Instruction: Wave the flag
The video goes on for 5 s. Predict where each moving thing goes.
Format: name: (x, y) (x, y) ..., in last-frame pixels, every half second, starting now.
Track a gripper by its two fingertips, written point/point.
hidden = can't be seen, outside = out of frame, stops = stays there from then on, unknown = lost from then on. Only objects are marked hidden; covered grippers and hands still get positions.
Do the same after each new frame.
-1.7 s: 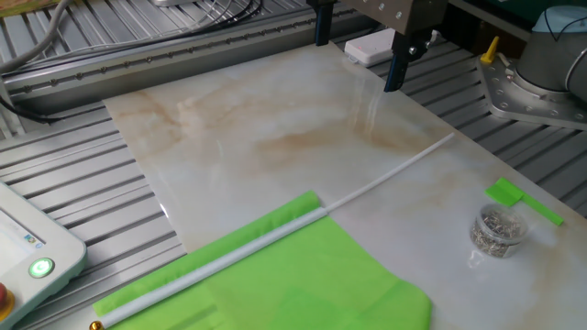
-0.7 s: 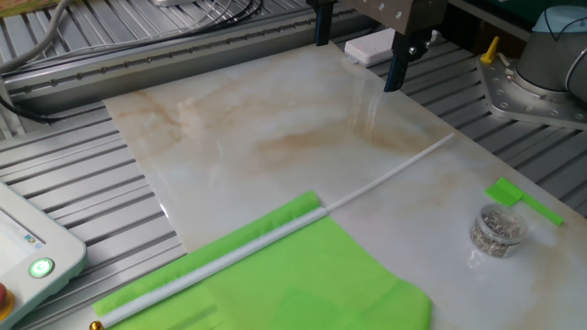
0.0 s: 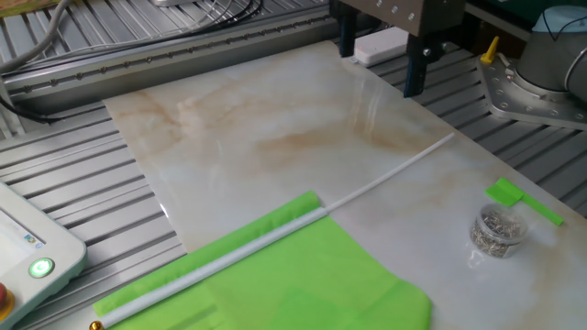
gripper: (379, 70)/(374, 67) (376, 66)/(372, 64) (357, 66)/(353, 63) (345, 88)/(341, 85) (349, 90)/(345, 88) (339, 88)/(336, 86) (332, 84)/(328, 81) (331, 81)/(328, 78) (332, 81)/(328, 78) (331, 81)/(327, 78) (339, 83)/(335, 80)

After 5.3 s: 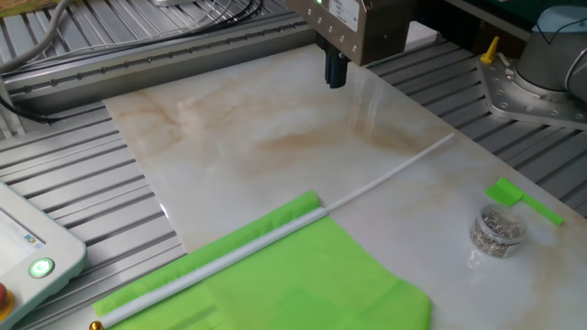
gripper: (337, 80)/(334, 77) (337, 91)/(334, 88) (339, 117)/(328, 107) (341, 146)/(330, 137) (341, 165)/(330, 155) (340, 175)/(330, 165) (337, 181)/(326, 171) (334, 182)/(323, 172) (337, 178)/(327, 168) (344, 177)/(333, 168) (349, 180)/(338, 171)

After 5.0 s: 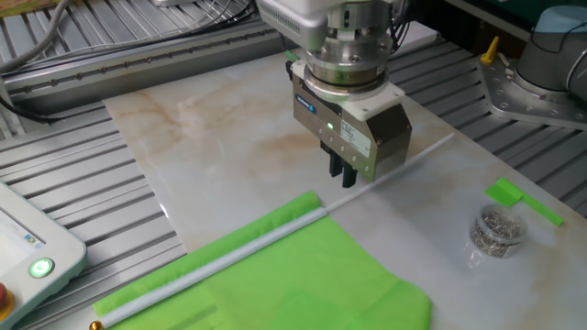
gripper: (349, 180)/(338, 170) (352, 189)/(341, 180) (350, 194)/(339, 185) (356, 200)/(335, 181) (359, 203)/(338, 185) (355, 203)/(344, 193) (356, 201)/(345, 192) (355, 200)/(344, 191) (350, 197)/(347, 194) stops

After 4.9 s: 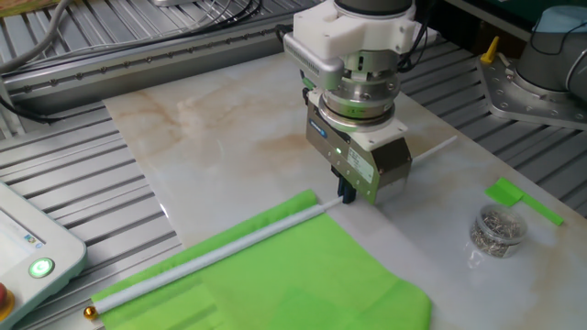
green flag on white pole: (275, 276) (273, 274) (267, 269) (260, 262) (256, 257) (249, 256) (244, 255) (233, 254) (229, 250) (229, 243) (230, 230)
gripper: (348, 196)/(345, 193) (347, 195)/(344, 192) (347, 183)/(344, 179) (346, 162)/(343, 159) (348, 149)/(344, 146) (347, 148)/(344, 145) (339, 151)/(336, 148) (330, 154)/(327, 151) (329, 152)/(327, 149) (335, 134)/(332, 131) (344, 105)/(341, 102)

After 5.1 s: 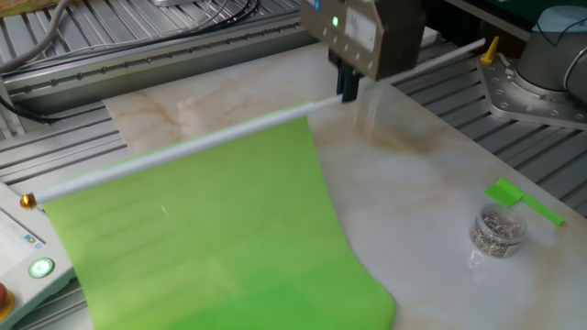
green flag on white pole: (230, 227) (230, 214) (232, 211) (220, 207) (200, 201) (191, 199) (192, 188) (202, 171) (214, 151) (223, 146) (223, 144)
gripper: (347, 97)/(344, 94) (360, 68)/(356, 65) (368, 58)/(364, 55) (364, 62)/(360, 59) (349, 69)/(345, 66) (344, 69)/(340, 66) (355, 52)/(352, 49) (374, 13)/(370, 11) outside outside outside

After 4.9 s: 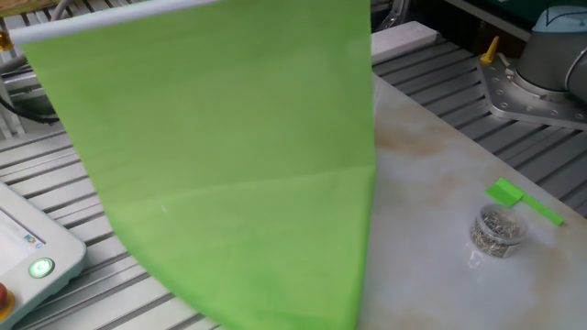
green flag on white pole: (228, 144) (204, 143) (179, 143) (212, 144) (238, 142) (230, 141) (212, 158) (215, 151) (217, 148) (203, 159) (204, 153)

